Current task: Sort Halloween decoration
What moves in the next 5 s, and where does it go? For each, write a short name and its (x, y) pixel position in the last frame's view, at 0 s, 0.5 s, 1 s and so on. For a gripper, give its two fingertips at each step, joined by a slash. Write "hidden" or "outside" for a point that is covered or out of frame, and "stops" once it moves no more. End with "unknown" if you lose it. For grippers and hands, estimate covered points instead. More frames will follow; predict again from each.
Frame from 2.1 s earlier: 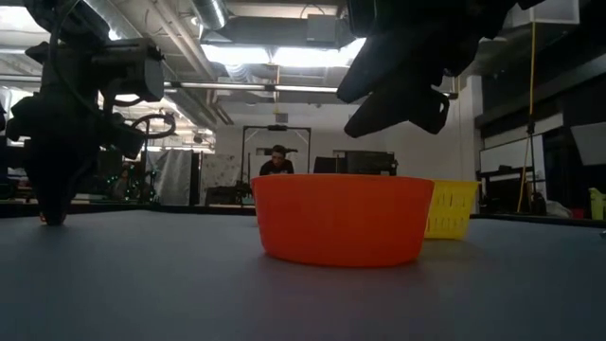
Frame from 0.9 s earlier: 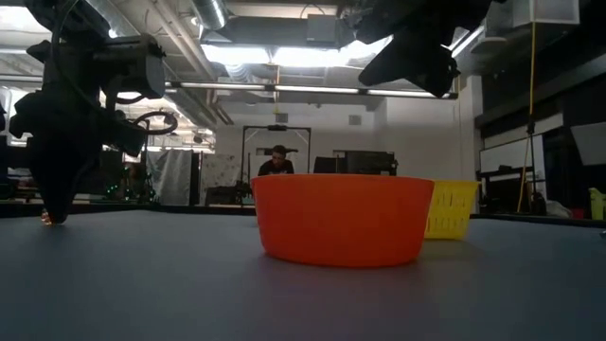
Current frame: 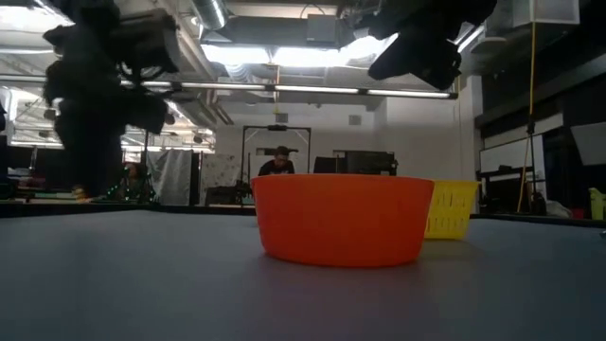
small orange pumpkin decoration: (81, 193) (181, 162) (280, 130) (340, 111) hidden hidden hidden hidden hidden hidden hidden
robot's left gripper: (87, 199)/(86, 198) (235, 121)/(236, 118) (308, 78)/(309, 74) (367, 118)/(369, 114) (377, 132)/(386, 120) (376, 135)/(386, 121) (376, 134)/(386, 121) (360, 52)/(362, 37) outside (182, 11)/outside (153, 29)/(145, 16)
robot's right gripper: (371, 38)/(371, 75) (425, 11)/(419, 47) (458, 7)/(448, 41) (458, 7)/(448, 42) outside/(468, 38) outside/(585, 41) outside outside outside outside outside

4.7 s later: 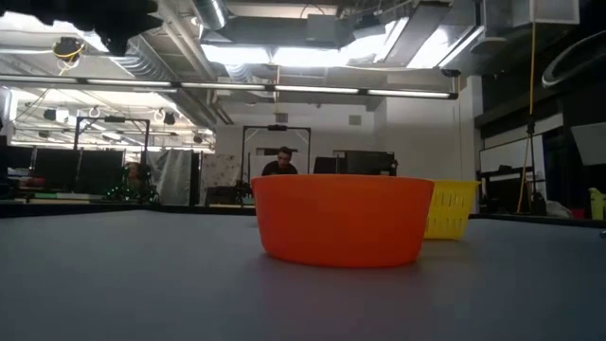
small black decoration: hidden hidden hidden (516, 124) (389, 91) (328, 111) (314, 133) hidden hidden hidden hidden
robot's left gripper: (166, 19)/(159, 5) (151, 41)/(144, 29) (157, 68)/(150, 59) (158, 72)/(152, 66) (165, 93)/(162, 91) (167, 98)/(165, 95) stops
robot's right gripper: outside outside outside outside/(604, 178) (381, 86)/(379, 87) (323, 104)/(323, 104) (309, 134)/(310, 134) (309, 158)/(310, 158) (305, 160)/(310, 156) (366, 126)/(367, 128) (434, 101)/(432, 108)

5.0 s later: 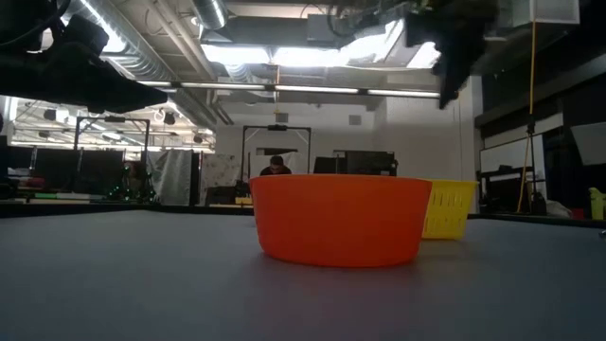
small shiny dark decoration: (604, 234) (604, 234) (604, 234) (604, 234) (603, 235) (600, 236) (599, 236) (563, 195) (445, 124) (375, 150) hidden
robot's right gripper: (434, 101)/(432, 108) (597, 160)/(586, 167) outside/(600, 213) outside outside outside outside (600, 213)/(592, 215) (440, 107)/(436, 112) (350, 116)/(352, 116) (348, 170)/(351, 168)

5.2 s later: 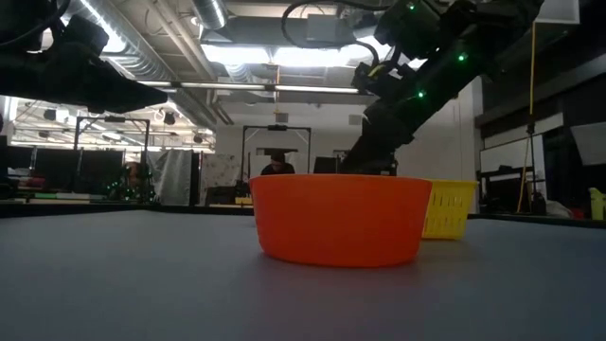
robot's right gripper: (345, 167)/(347, 165) (343, 168)/(349, 164) (361, 117)/(361, 118) (433, 68)/(433, 68) (469, 81)/(469, 82) (488, 72)/(487, 72) (495, 73)/(495, 74) (487, 80)/(486, 80) (475, 93)/(475, 93) (477, 99)/(477, 99) (477, 99)/(477, 99)

